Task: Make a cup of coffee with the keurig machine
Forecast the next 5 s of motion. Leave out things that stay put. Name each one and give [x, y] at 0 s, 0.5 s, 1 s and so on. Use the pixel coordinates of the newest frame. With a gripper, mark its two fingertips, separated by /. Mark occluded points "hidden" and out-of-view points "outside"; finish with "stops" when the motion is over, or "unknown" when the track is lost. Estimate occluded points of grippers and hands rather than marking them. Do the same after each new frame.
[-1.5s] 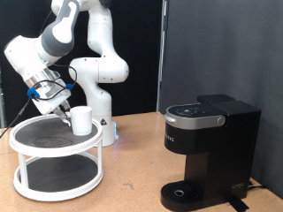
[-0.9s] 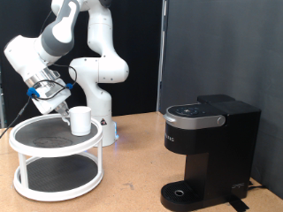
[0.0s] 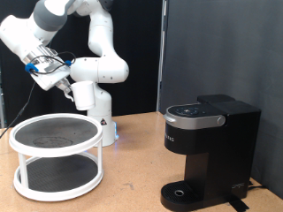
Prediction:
white mug: [82, 95] [99, 104] [116, 113] [126, 120] [130, 133] [135, 149] [147, 162] [162, 166] [173, 170] [175, 175] [176, 178]
gripper: [70, 92]/[70, 92] [86, 100]/[86, 100] [104, 108]/[103, 108] [115, 115]/[115, 115] [115, 127]/[115, 127] [123, 141]/[123, 141] [134, 154]/[134, 154] [149, 158]/[149, 158] [160, 161]/[160, 161] [163, 166]/[163, 166] [165, 169]/[165, 169]

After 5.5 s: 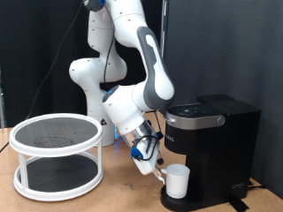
gripper: [162, 166]/[161, 171] [149, 151]/[149, 163] [154, 137]/[156, 149] [162, 112]/[167, 122] [165, 87]/[173, 96] [166, 68]/[174, 74] [168, 64]/[177, 66] [165, 62]/[180, 61] [162, 69]/[179, 70] [171, 67]/[189, 71] [176, 72]/[194, 79]

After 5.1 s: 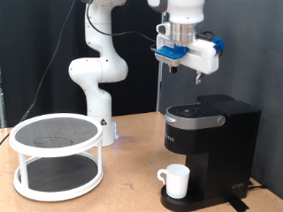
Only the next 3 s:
gripper: [176, 73]/[195, 81] [174, 83]/[193, 93] [179, 94]/[184, 97] [182, 102]/[182, 102] [184, 109]/[184, 109] [187, 108]/[187, 108] [189, 102]/[189, 102]

